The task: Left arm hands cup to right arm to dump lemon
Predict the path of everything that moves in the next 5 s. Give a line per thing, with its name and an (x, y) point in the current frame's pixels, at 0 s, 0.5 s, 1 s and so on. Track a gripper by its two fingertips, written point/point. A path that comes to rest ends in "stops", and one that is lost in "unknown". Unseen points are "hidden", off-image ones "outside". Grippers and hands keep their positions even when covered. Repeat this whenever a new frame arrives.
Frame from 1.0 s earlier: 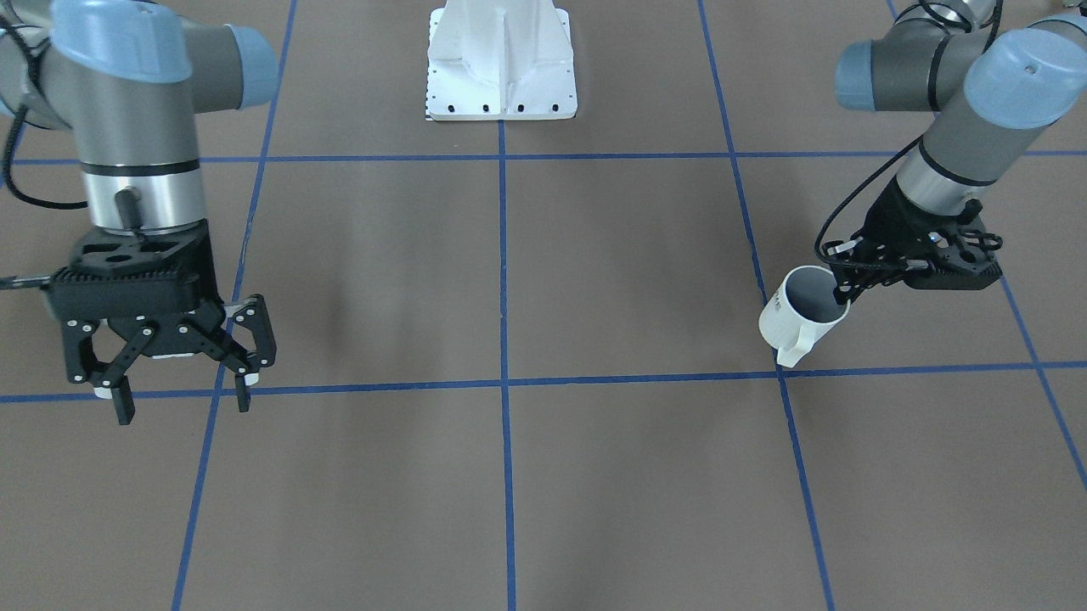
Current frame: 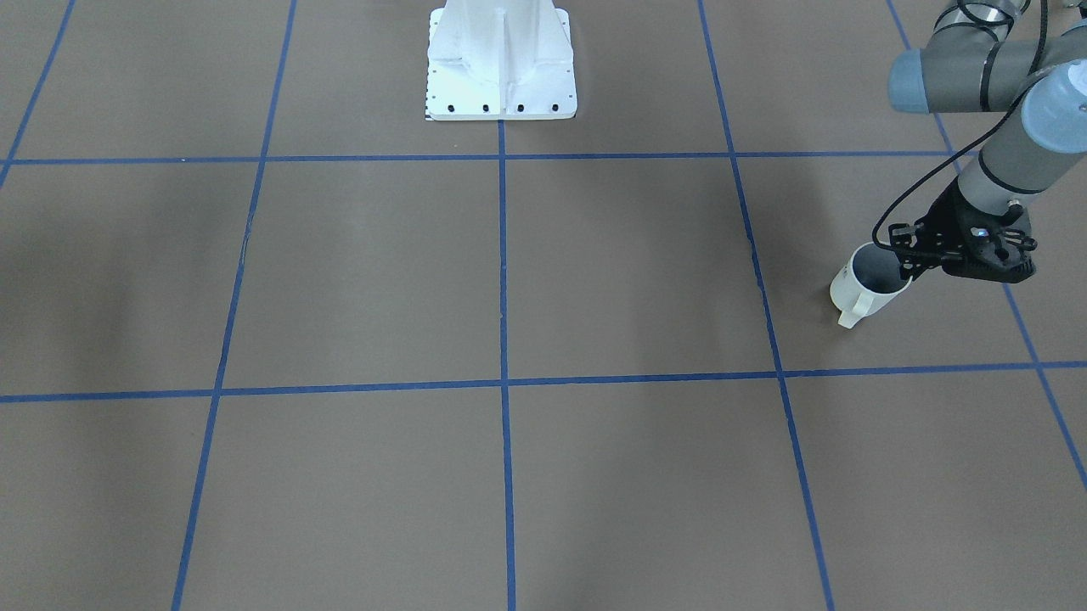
robot's left gripper: (905, 277)/(902, 276) (938, 278)/(893, 272) (1068, 266)/(997, 256) outside outside outside outside stops

